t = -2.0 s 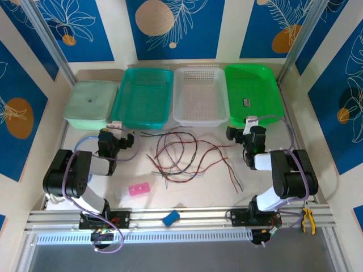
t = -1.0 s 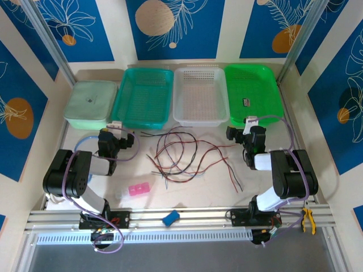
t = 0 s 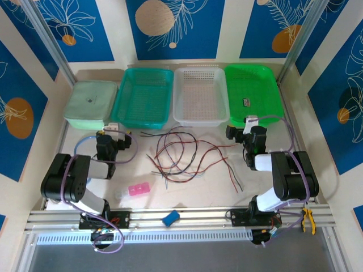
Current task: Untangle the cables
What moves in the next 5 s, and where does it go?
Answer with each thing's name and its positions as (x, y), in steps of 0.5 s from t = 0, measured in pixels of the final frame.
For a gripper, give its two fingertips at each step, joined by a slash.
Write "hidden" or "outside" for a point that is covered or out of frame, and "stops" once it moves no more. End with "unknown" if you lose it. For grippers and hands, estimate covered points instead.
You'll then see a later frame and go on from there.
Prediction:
red cable: (201, 155) (201, 155) (201, 155) (201, 155) (201, 155) (201, 155) (201, 155) (201, 155) (201, 155) (200, 154) (196, 149)
black cable: (202, 155) (202, 155) (202, 155) (202, 155) (202, 155) (202, 155) (202, 155) (202, 155) (202, 155) (201, 154) (196, 149)
robot's left gripper: (106, 131)/(125, 132) (95, 132)/(116, 128) (96, 129)/(118, 126) (137, 142)/(158, 148) (162, 149)/(181, 158) (170, 151)/(188, 161) (170, 151)/(188, 161) (170, 151)/(189, 161) (170, 151)/(189, 161) (168, 152)/(187, 162) (164, 146)/(184, 156)
robot's right gripper: (232, 126)/(250, 126) (233, 127)/(252, 127) (241, 123)/(260, 126) (237, 152)/(251, 166) (236, 164)/(244, 169) (235, 170)/(242, 174) (234, 174)/(240, 176) (234, 174)/(239, 176) (233, 174)/(237, 175) (233, 174)/(233, 174) (227, 157)/(227, 157)

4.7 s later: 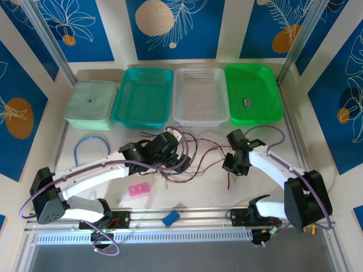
red cable: (200, 154) (193, 146) (185, 139) (179, 135) (178, 134) (178, 133) (179, 133) (179, 133) (179, 133) (182, 129) (189, 113)
black cable: (200, 154) (193, 146) (185, 140) (179, 136) (178, 135) (179, 134) (180, 133) (180, 133) (180, 133) (184, 129) (198, 114)
robot's left gripper: (166, 149)/(186, 159) (165, 142)/(185, 151) (177, 137)/(191, 144) (183, 130)/(192, 133) (187, 133)/(195, 135) (181, 130)/(193, 133) (180, 126)/(191, 129) (182, 129)/(191, 131) (184, 129)/(190, 131) (187, 130)/(187, 130) (175, 103)/(176, 103)
robot's right gripper: (231, 171)/(231, 171) (221, 151)/(221, 151) (202, 137)/(202, 137) (193, 126)/(193, 126) (191, 125)/(191, 125) (195, 122)/(195, 122) (195, 122)/(195, 122) (195, 122)/(195, 122) (195, 122)/(195, 122) (197, 120)/(198, 120) (206, 102)/(207, 102)

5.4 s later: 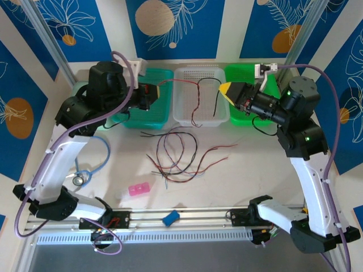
red cable: (187, 96) (161, 114) (168, 117) (172, 119) (174, 120) (177, 117) (185, 98) (162, 93) (127, 88) (116, 95) (115, 75)
black cable: (204, 99) (161, 109) (170, 108) (175, 111) (176, 113) (186, 105) (231, 82) (258, 77) (289, 77) (313, 66) (295, 71)
robot's left gripper: (157, 89)/(157, 89) (133, 93)/(133, 93) (148, 97)/(149, 97) (158, 100)/(158, 100) (158, 103)/(159, 103) (156, 103)/(156, 103) (138, 100)/(139, 100) (107, 99)/(107, 99) (83, 102)/(83, 102) (79, 86)/(79, 86) (79, 56)/(79, 56)
robot's right gripper: (221, 86)/(221, 86) (244, 72)/(244, 72) (216, 87)/(219, 93) (186, 97)/(193, 103) (167, 96)/(173, 101) (173, 92)/(173, 92) (245, 71)/(245, 71) (288, 69)/(288, 69) (315, 59)/(316, 59) (319, 56)/(319, 57) (318, 43)/(318, 43)

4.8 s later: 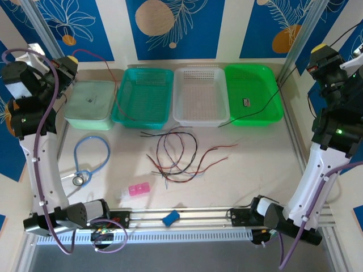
red cable: (111, 83) (123, 63) (147, 84) (155, 97) (152, 105) stops
black cable: (290, 78) (302, 60) (285, 62) (281, 55) (279, 58) (278, 60) (270, 70) (262, 85) (253, 93) (246, 98) (246, 99)
robot's left gripper: (74, 60)/(74, 59) (99, 46)/(99, 45) (126, 72)/(126, 72) (136, 97)/(136, 97) (133, 106)/(133, 106) (130, 106)/(142, 103) (124, 90)/(140, 87) (120, 93)/(137, 91) (118, 103)/(135, 100) (115, 107)/(133, 104) (114, 109)/(132, 106)
robot's right gripper: (322, 47)/(322, 47) (311, 40)/(311, 40) (312, 25)/(312, 25) (299, 29)/(299, 29) (295, 33)/(295, 33) (292, 36)/(293, 36) (283, 45)/(283, 45) (265, 65)/(265, 65) (249, 88)/(249, 89) (240, 90)/(240, 91) (236, 87)/(248, 98)

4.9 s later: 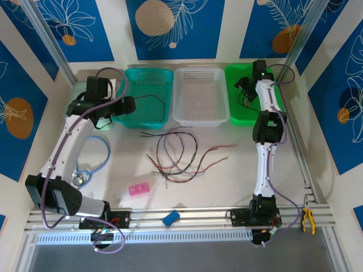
robot's left gripper: (114, 108)/(132, 105) (114, 111)/(132, 108) (128, 139)/(145, 138) (130, 142)/(149, 141) (134, 146)/(152, 146) (142, 147)/(159, 147) (147, 145)/(164, 146) (148, 144)/(165, 145) (150, 144)/(167, 146) (151, 144)/(168, 146) (153, 145)/(170, 147)
robot's right gripper: (237, 89)/(246, 97) (240, 72)/(254, 83) (221, 103)/(235, 110) (224, 147)/(235, 154) (227, 157)/(234, 163) (226, 158)/(230, 162) (223, 156)/(227, 159) (221, 154)/(225, 157) (221, 154)/(225, 157) (223, 156)/(227, 160) (225, 159)/(229, 162)

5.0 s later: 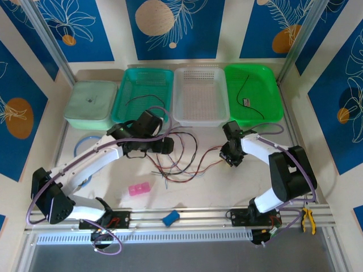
red cable: (188, 154) (188, 155) (188, 155) (189, 157) (188, 151) (185, 140) (183, 134) (184, 131) (187, 122) (189, 116) (189, 116)
light gray cable: (180, 152) (180, 153) (180, 153) (183, 156) (183, 152) (181, 144) (179, 138) (181, 136) (184, 131) (186, 128) (186, 128)
robot's left gripper: (153, 145)/(170, 147) (157, 143)/(173, 146) (158, 142)/(174, 146) (161, 143)/(177, 146) (165, 141)/(181, 145) (183, 128)/(196, 131) (188, 123)/(199, 126) (194, 122)/(194, 122) (194, 110)/(194, 110) (194, 104)/(194, 104) (194, 105)/(194, 105)
robot's right gripper: (225, 159)/(229, 162) (222, 158)/(225, 161) (220, 159)/(224, 161) (223, 161)/(223, 161) (217, 140)/(217, 140) (206, 119)/(206, 119) (200, 109)/(200, 109) (198, 107)/(199, 108) (205, 99)/(211, 101) (202, 125)/(206, 121) (192, 137)/(195, 131)

